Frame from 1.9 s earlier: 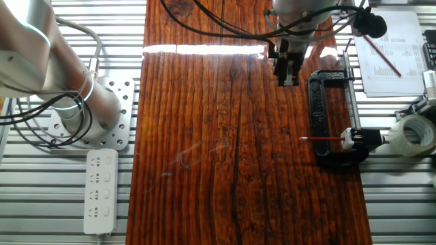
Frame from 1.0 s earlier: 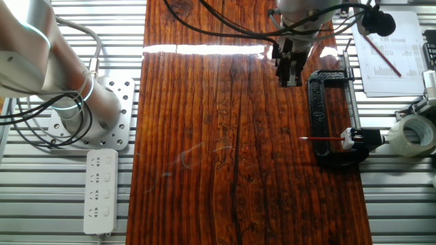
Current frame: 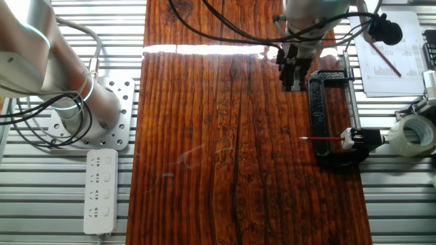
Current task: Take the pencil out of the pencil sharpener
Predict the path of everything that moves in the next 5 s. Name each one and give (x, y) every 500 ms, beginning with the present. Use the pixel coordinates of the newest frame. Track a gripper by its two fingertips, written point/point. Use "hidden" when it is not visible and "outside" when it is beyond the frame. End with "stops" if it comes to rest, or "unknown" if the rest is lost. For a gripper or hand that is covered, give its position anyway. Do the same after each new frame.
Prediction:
gripper: (285, 89)/(285, 89) (285, 90)/(285, 90) (287, 95)/(287, 95) (294, 104)/(294, 104) (301, 114)/(301, 114) (303, 118)/(303, 118) (304, 119)/(304, 119) (305, 120)/(305, 120) (304, 120)/(304, 120) (305, 120)/(305, 120) (309, 132)/(309, 132)

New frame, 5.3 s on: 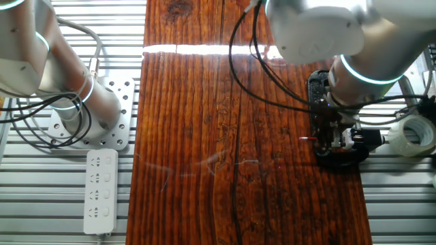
gripper: (316, 140)/(317, 142) (321, 132)/(323, 145) (324, 136)/(325, 143) (322, 137)/(323, 144) (322, 138)/(323, 145) (322, 139)/(324, 146) (324, 138)/(325, 145) (327, 138)/(328, 145) (326, 138)/(327, 144) (327, 140)/(327, 142) (327, 139)/(327, 141)

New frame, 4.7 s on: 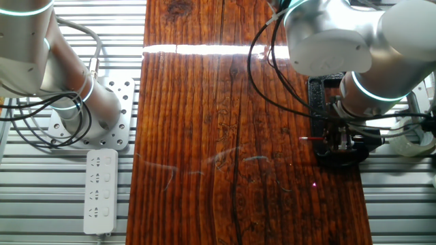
red pencil: (336, 139) (335, 138) (332, 138) (327, 139) (322, 138) (318, 138) (314, 137) (309, 135) (305, 133) (300, 137) (300, 151)
gripper: (327, 140)/(327, 142) (326, 139)/(326, 140) (323, 139)/(323, 141) (318, 140)/(318, 141) (314, 139)/(315, 141) (309, 138)/(309, 140) (304, 137)/(305, 139) (301, 137)/(301, 139) (297, 133)/(297, 135) (292, 139)/(292, 141) (292, 154)/(293, 156)

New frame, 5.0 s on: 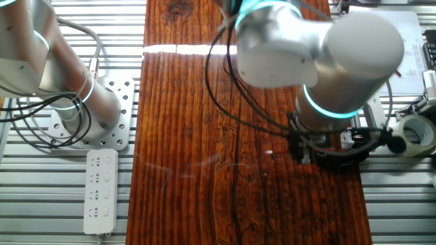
red pencil: (300, 151) (305, 167) (310, 169) (315, 171) (320, 172) (321, 174) (322, 174) (321, 174) (322, 176) (322, 182) (322, 182)
gripper: (292, 154)/(293, 156) (296, 168)/(297, 170) (304, 171)/(304, 173) (311, 173)/(311, 175) (312, 174)/(312, 176) (312, 175)/(313, 177) (313, 176)/(314, 178) (313, 176)/(314, 178) (314, 176)/(314, 178) (314, 172)/(316, 181) (317, 159)/(319, 174)

